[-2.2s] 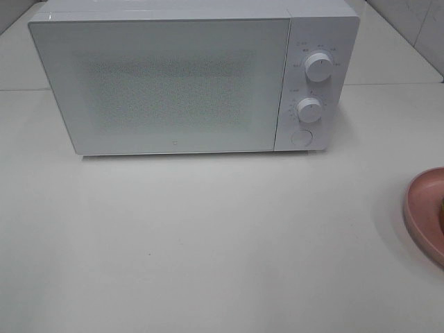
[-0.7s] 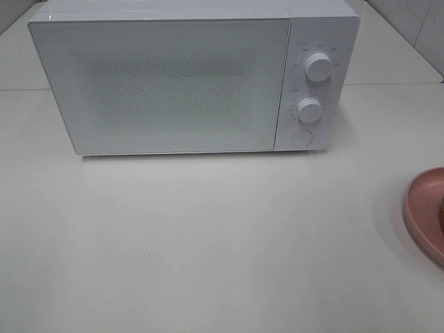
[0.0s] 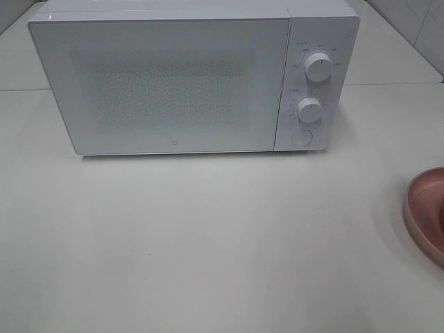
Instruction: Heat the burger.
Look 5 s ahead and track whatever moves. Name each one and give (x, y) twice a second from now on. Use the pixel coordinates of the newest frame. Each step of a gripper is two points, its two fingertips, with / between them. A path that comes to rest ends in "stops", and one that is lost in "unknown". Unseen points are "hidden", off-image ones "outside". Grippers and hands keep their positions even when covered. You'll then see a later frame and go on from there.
black robot gripper: outside (373, 85)/(377, 76) (363, 94)/(368, 85) (344, 109)/(349, 101) (313, 126)/(318, 120) (334, 121)/(338, 116) (330, 151)/(331, 146) (330, 161)/(331, 156) (320, 154)/(320, 149) (307, 145)/(307, 140) (299, 142)/(299, 137)

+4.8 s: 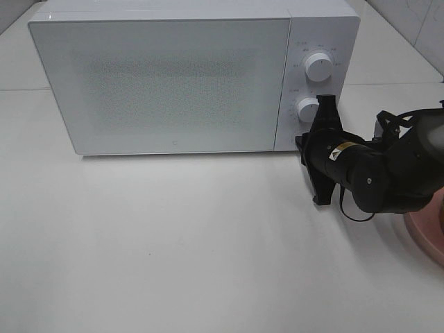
white microwave door: (167, 86) (167, 86) (167, 86) (167, 88) (159, 103) (123, 139) (103, 156) (99, 158) stops
black robot gripper: (297, 142)/(297, 137) (302, 142)/(302, 137) (300, 140)/(300, 135) (297, 138)/(297, 133) (296, 138)/(296, 133) (296, 138)/(296, 133) (297, 138)/(297, 133) (304, 138)/(304, 133) (311, 148)/(312, 143) (328, 166)/(342, 158) (353, 184)/(388, 172)

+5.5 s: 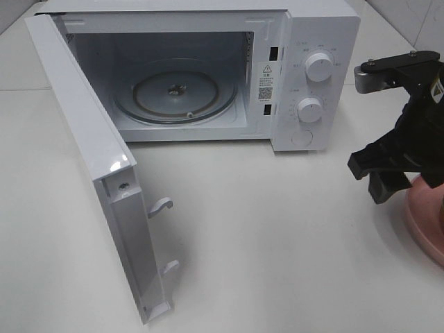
pink plate: (441, 219) (441, 219) (441, 219) (441, 219) (442, 219) (443, 219) (442, 223) (441, 232) stops
black robot gripper: (378, 203)/(434, 186) (397, 206)/(440, 189) (419, 197)/(443, 183) (400, 215)/(443, 205) (376, 239)/(441, 233) (367, 243)/(431, 236) (374, 242)/(424, 234) (393, 240)/(405, 234) (396, 241)/(407, 235) (399, 246)/(409, 239) (403, 246)/(413, 239)

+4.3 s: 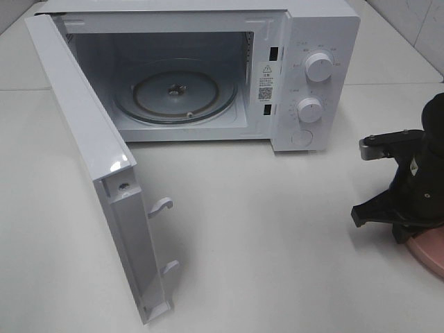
pink plate: (443, 229) (443, 233) hidden hidden hidden (441, 192) (422, 192) (383, 189) (345, 186) (310, 182) (286, 166)
burger: hidden hidden hidden hidden hidden hidden (426, 150) (382, 152) (338, 154) (299, 148) (272, 130)
black robot gripper: (400, 243)/(411, 237) (397, 250)/(407, 242) (412, 241)/(421, 233) (428, 232)/(435, 225) (439, 227)/(443, 219) (433, 230)/(436, 222) (412, 232)/(417, 223) (394, 227)/(397, 217) (375, 223)/(377, 211) (354, 212)/(356, 200) (336, 191)/(339, 180)

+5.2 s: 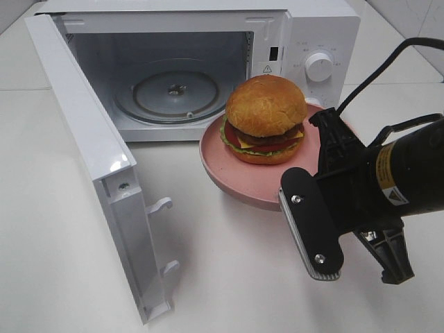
pink plate: (279, 157) (275, 163) (249, 154) (235, 150) (221, 140) (203, 133) (184, 117) (173, 114) (164, 103) (166, 96) (183, 92)
burger: (264, 120) (259, 129) (234, 118) (222, 113) (210, 106) (194, 101) (178, 87) (167, 86) (162, 74) (162, 69) (177, 65)
black robot gripper: (331, 180)/(334, 169) (333, 183)/(336, 173) (313, 178)/(316, 168) (299, 174)/(303, 163) (278, 161)/(282, 151) (250, 148)/(253, 139) (226, 131)/(229, 123) (209, 126)/(212, 118) (195, 114)/(198, 107) (190, 110)/(192, 102) (193, 109)/(195, 101)

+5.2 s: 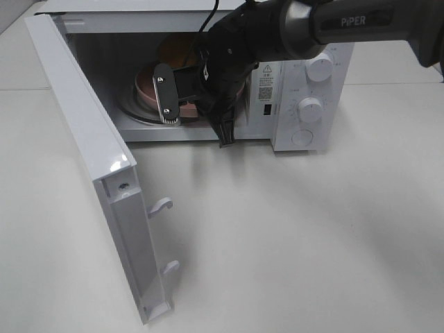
pink plate: (190, 90) (181, 91) (175, 92) (172, 91) stops
burger: (182, 63) (174, 64) (167, 65) stops
black robot gripper: (194, 109)/(196, 101) (187, 110)/(189, 103) (183, 111)/(184, 103) (183, 112)/(183, 95) (187, 115)/(186, 83) (197, 123)/(194, 80) (206, 133)/(208, 99) (244, 137)/(254, 133) (305, 152)/(319, 171) (378, 191)/(392, 209) (427, 222)/(442, 237)

